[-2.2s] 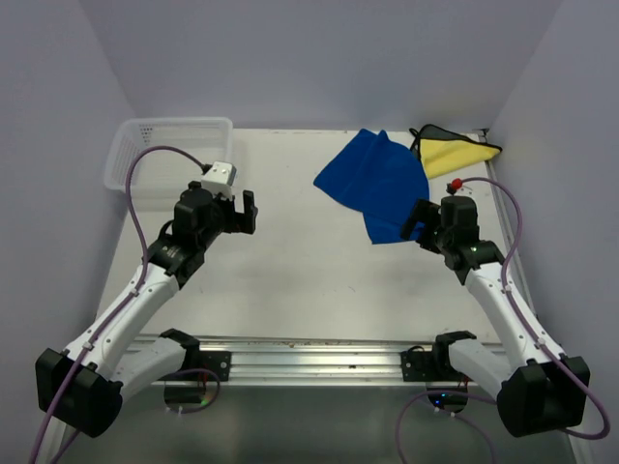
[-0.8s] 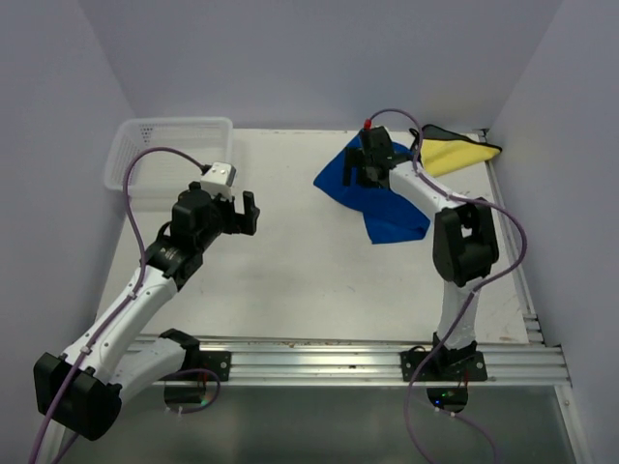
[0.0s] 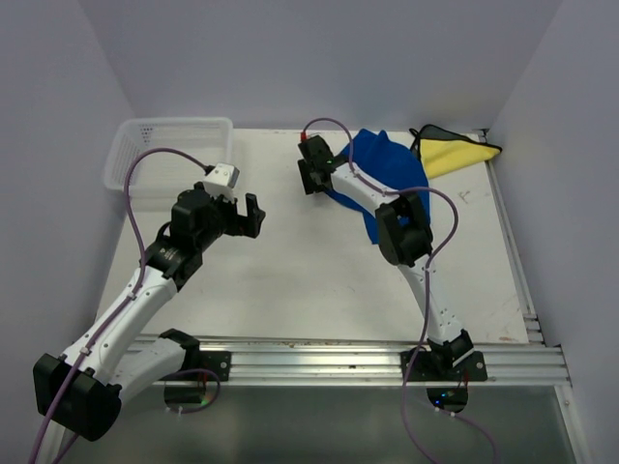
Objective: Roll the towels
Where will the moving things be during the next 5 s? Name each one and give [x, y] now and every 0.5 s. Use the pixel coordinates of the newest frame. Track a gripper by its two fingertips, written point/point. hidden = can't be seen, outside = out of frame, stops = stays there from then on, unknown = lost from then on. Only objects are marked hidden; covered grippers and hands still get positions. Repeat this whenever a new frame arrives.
blue towel: [380, 184] [380, 184] [382, 188] [387, 195] [392, 204] [395, 205] [397, 205] [395, 209] [373, 226] [326, 231] [327, 245]
robot's left gripper: [232, 204]/[264, 213] [234, 205]/[266, 214] [235, 206]/[266, 214] [252, 211]/[280, 220] [335, 253]/[359, 266] [371, 232]/[394, 241] [371, 241]/[385, 246] [379, 247]/[379, 247] [325, 254]/[325, 254] [242, 209]/[242, 209] [234, 248]/[234, 248]
robot's right gripper: [314, 189]/[329, 185] [318, 184]/[326, 182] [323, 189]/[323, 189] [397, 133]/[397, 133] [444, 197]/[444, 197] [452, 208]/[452, 208] [452, 209]/[452, 209] [452, 210]/[452, 210] [443, 207]/[443, 207] [433, 201]/[433, 201] [425, 250]/[426, 251]

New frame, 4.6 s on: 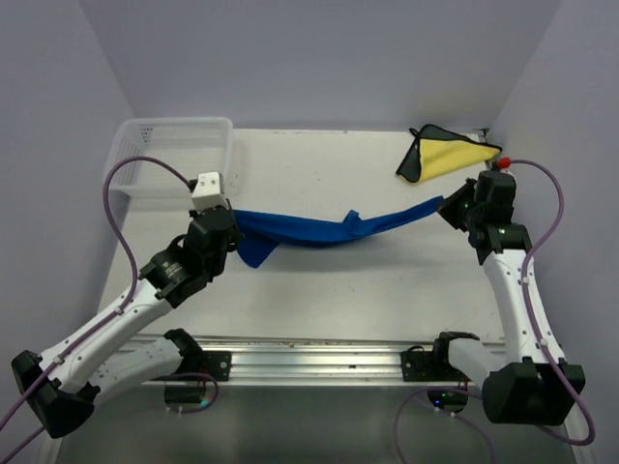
blue towel: [317, 229] [329, 248] [334, 256] [334, 256] [333, 255] [332, 252] [333, 231] [334, 197] [335, 174] [329, 224] [326, 248]
robot's left gripper: [230, 212]/[230, 212] [241, 259]/[241, 259] [246, 264]/[246, 264] [247, 262]/[247, 262] [247, 262]/[247, 262] [246, 262]/[246, 262] [229, 203]/[229, 203] [218, 130]/[218, 130] [223, 129]/[223, 129] [218, 225]/[218, 225] [221, 263]/[221, 263]
robot's right gripper: [439, 205]/[439, 205] [417, 268]/[423, 273] [422, 270]/[434, 281] [435, 278]/[438, 280] [430, 284]/[438, 290] [434, 284]/[434, 284] [441, 217]/[441, 217] [447, 166]/[447, 166] [442, 157]/[442, 157] [444, 227]/[444, 227] [433, 280]/[433, 280]

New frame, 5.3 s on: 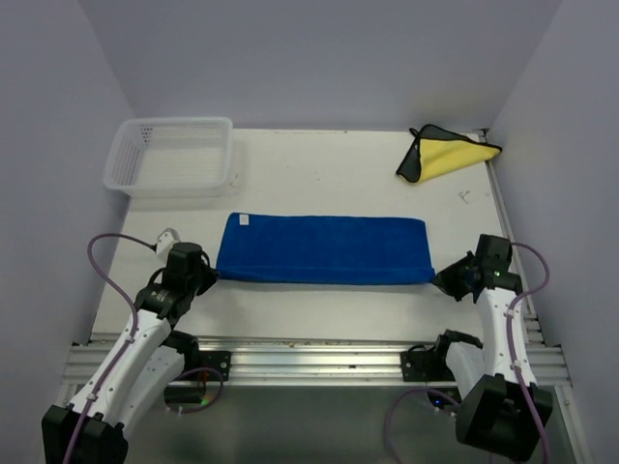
blue towel: [325, 249] [326, 246] [328, 241] stops
robot's left gripper: [214, 272]/[214, 272] [216, 252]/[216, 252] [218, 234]/[218, 234] [219, 233]/[219, 233] [222, 231]/[222, 231] [224, 227]/[224, 227] [222, 220]/[226, 218] [212, 218]/[231, 206] [228, 216]/[228, 216] [236, 225]/[236, 225] [235, 213]/[235, 213]
robot's right gripper: [433, 280]/[433, 280] [440, 251]/[440, 251] [441, 235]/[441, 235] [438, 233]/[438, 233] [433, 227]/[433, 227] [431, 225]/[431, 225] [432, 214]/[436, 221] [430, 199]/[439, 211] [427, 198]/[438, 210] [425, 205]/[436, 217] [423, 208]/[433, 219]

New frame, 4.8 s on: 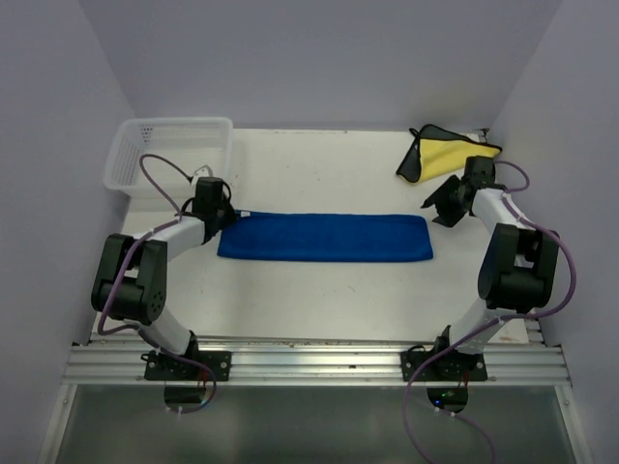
robot's left gripper: [234, 215]/[234, 215] [231, 207]/[231, 207] [238, 218]/[238, 218] [239, 228]/[239, 228] [236, 220]/[236, 220] [234, 215]/[234, 215] [234, 215]/[234, 215] [231, 217]/[236, 214] [232, 200]/[241, 196] [229, 205]/[239, 203] [229, 205]/[239, 203]
robot's right gripper: [423, 208]/[434, 219] [423, 208]/[433, 219] [422, 206]/[433, 217] [422, 206]/[432, 217] [421, 206]/[431, 217] [419, 207]/[430, 218] [418, 207]/[430, 219] [422, 210]/[437, 222] [422, 257]/[438, 269] [425, 256]/[439, 266] [428, 259]/[435, 265]

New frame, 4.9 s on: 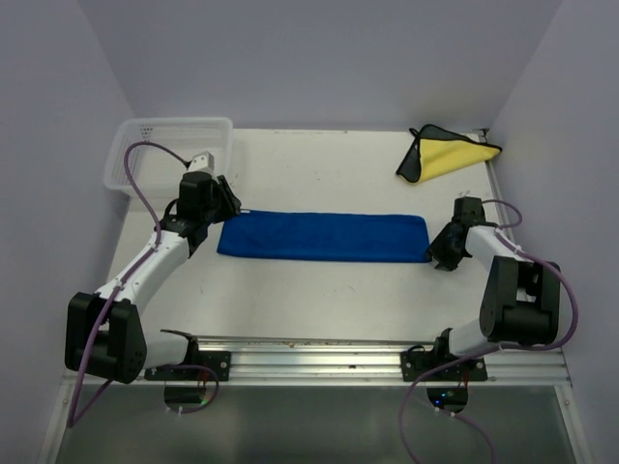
blue towel: [325, 236] [326, 237] [334, 237] [337, 238] [326, 237] [317, 235] [306, 234] [298, 235] [294, 236] [290, 237] [288, 237]
robot's left gripper: [229, 205]/[239, 203] [229, 205]/[239, 203] [232, 206]/[243, 203] [236, 224]/[246, 221] [232, 222]/[243, 219] [217, 215]/[229, 213] stops
robot's right gripper: [428, 259]/[436, 266] [430, 261]/[432, 262] [441, 258]/[441, 258] [445, 238]/[445, 238] [407, 218]/[407, 218] [357, 201]/[357, 201] [326, 196]/[326, 196] [296, 202]/[296, 202] [277, 208]/[277, 208] [260, 210]/[260, 210] [251, 228]/[251, 228]

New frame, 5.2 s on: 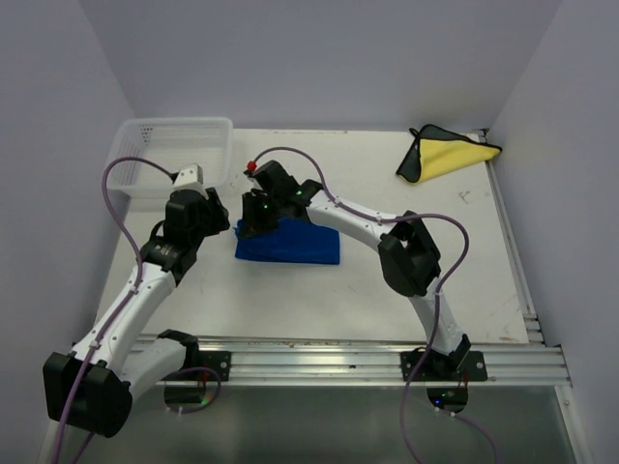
robot's left gripper: [212, 214]/[226, 211] [211, 215]/[227, 212] [226, 250]/[244, 243] [228, 250]/[242, 242] [234, 247]/[238, 245] [235, 242]/[235, 242] [239, 236]/[239, 236] [241, 231]/[241, 231] [231, 241]/[239, 238] [231, 234]/[240, 230] [234, 226]/[238, 224]
robot's right gripper: [240, 238]/[244, 237] [261, 236]/[274, 237] [314, 219]/[325, 223] [324, 217]/[334, 221] [325, 219]/[334, 222] [325, 220]/[335, 223] [324, 220]/[336, 224] [324, 222]/[336, 226] [333, 235]/[345, 239] [332, 255]/[343, 258] [337, 261]/[339, 262]

